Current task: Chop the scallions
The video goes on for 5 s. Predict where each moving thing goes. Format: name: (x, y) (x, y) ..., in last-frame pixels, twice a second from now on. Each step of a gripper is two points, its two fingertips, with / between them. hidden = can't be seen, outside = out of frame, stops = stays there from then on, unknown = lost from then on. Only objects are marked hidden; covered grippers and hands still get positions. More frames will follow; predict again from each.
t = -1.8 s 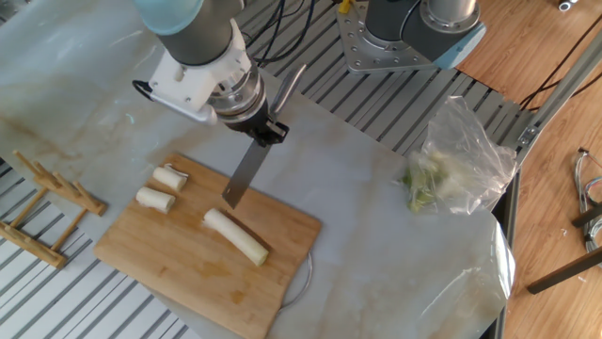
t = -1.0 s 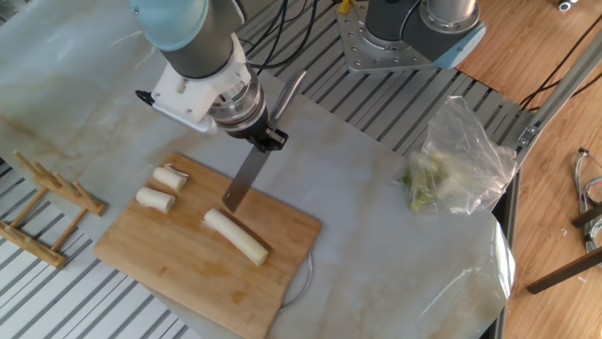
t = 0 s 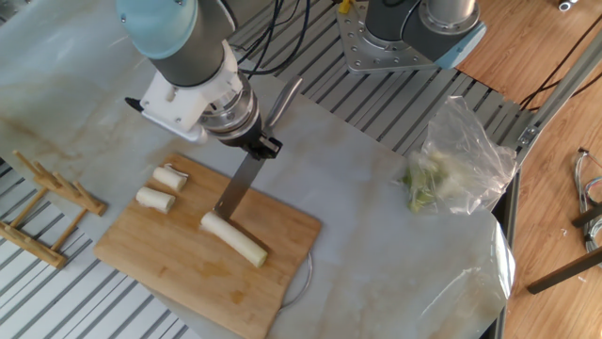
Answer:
steel kitchen knife: (255, 156) (252, 159) (249, 162) (251, 160) (258, 156) (269, 170) (279, 198) (275, 219) (270, 237) (264, 246) (257, 254)
gripper: (260, 153)/(260, 153) (257, 156)/(256, 155) (254, 158)/(254, 158) (254, 157)/(254, 157) (260, 150)/(260, 150) (273, 163)/(273, 163) (286, 192)/(285, 192) (284, 223)/(284, 223) (277, 233)/(276, 233) (269, 243)/(268, 243) (264, 251)/(263, 251)

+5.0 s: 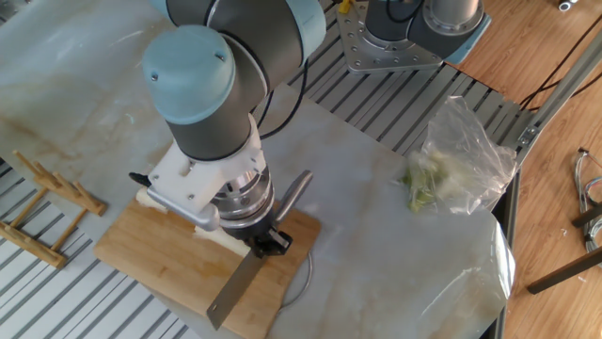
steel kitchen knife: (257, 254) (253, 256) (248, 255) (242, 252) (239, 252) (235, 251) (234, 250) (237, 250) (232, 245) (216, 234) (200, 224)
long white scallion stalk: (230, 242) (228, 241) (224, 240) (219, 237) (217, 236) (214, 234) stops
gripper: (263, 252)/(262, 252) (259, 253)/(258, 253) (255, 252)/(254, 252) (248, 250)/(247, 250) (244, 248)/(243, 248) (240, 247)/(240, 247) (238, 246)/(238, 246) (244, 249)/(244, 248) (243, 238)/(242, 238) (227, 222)/(226, 221) (209, 217)/(208, 217)

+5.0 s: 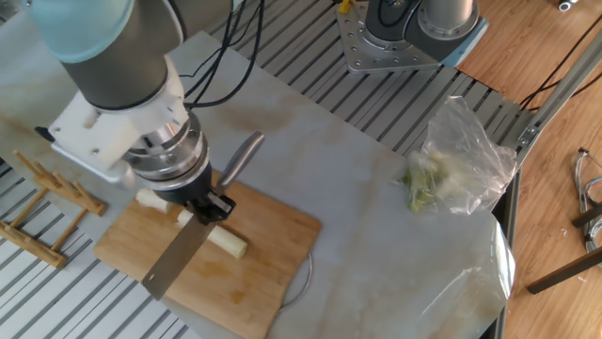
steel kitchen knife: (200, 224) (196, 225) (192, 225) (188, 226) (187, 223) (188, 221) (192, 224) stops
gripper: (210, 217)/(209, 216) (199, 221)/(198, 220) (193, 222)/(192, 221) (195, 221)/(195, 220) (192, 216)/(191, 216) (196, 217)/(195, 216) (201, 221)/(200, 221) (203, 221)/(203, 221) stops

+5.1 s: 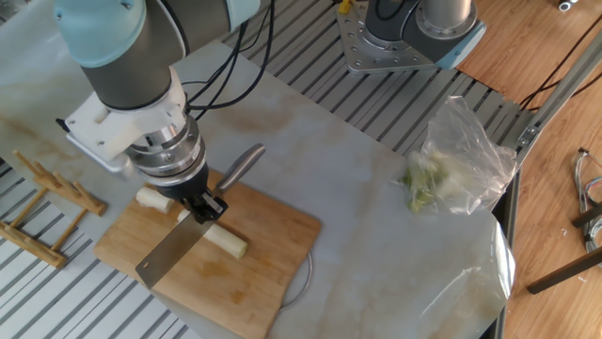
steel kitchen knife: (196, 222) (196, 224) (196, 225) (196, 226) (196, 226) (198, 226) (199, 226) (199, 226) (200, 226) (202, 228) (198, 235)
gripper: (204, 219)/(203, 218) (204, 220)/(203, 220) (205, 221)/(204, 221) (204, 221)/(204, 221) (205, 222)/(204, 222) (204, 223)/(204, 223) (204, 225)/(204, 225) (203, 224)/(202, 224) (200, 229)/(199, 228) (198, 234)/(197, 233) (199, 235)/(199, 235)

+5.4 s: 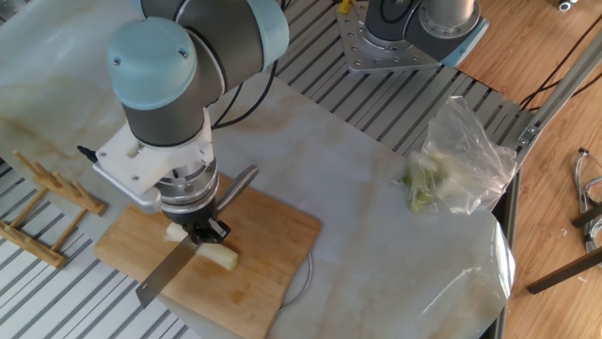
steel kitchen knife: (193, 241) (193, 242) (192, 240) (191, 239) (192, 236) (195, 230) stops
long white scallion stalk: (202, 246) (202, 246) (202, 244) (202, 243) (204, 240) (206, 235) stops
gripper: (200, 239)/(199, 239) (201, 238)/(200, 238) (199, 234)/(198, 233) (197, 232)/(196, 232) (196, 229)/(195, 228) (202, 226)/(201, 226) (204, 225)/(204, 225) (203, 224)/(202, 223) (202, 223)/(201, 223) (202, 227)/(201, 226) (201, 228)/(200, 228)

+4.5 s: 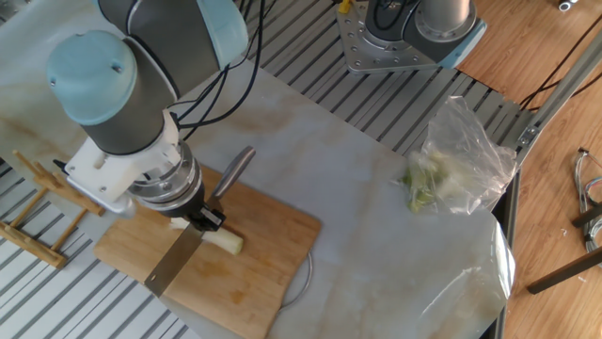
steel kitchen knife: (197, 228) (194, 228) (193, 228) (191, 231) (189, 236) (186, 238) (184, 238) (185, 241) (185, 244) (187, 238) (189, 227)
long white scallion stalk: (207, 234) (204, 234) (203, 234) (202, 236) (201, 242) (199, 244) (198, 245) (198, 246) (198, 248) (200, 242) (203, 232)
gripper: (202, 227)/(201, 226) (200, 228)/(200, 228) (200, 227)/(200, 226) (199, 229)/(198, 228) (197, 233)/(196, 233) (193, 237)/(192, 237) (192, 235)/(192, 235) (191, 239)/(190, 238) (191, 242)/(190, 242) (195, 240)/(194, 240) (197, 228)/(196, 227)

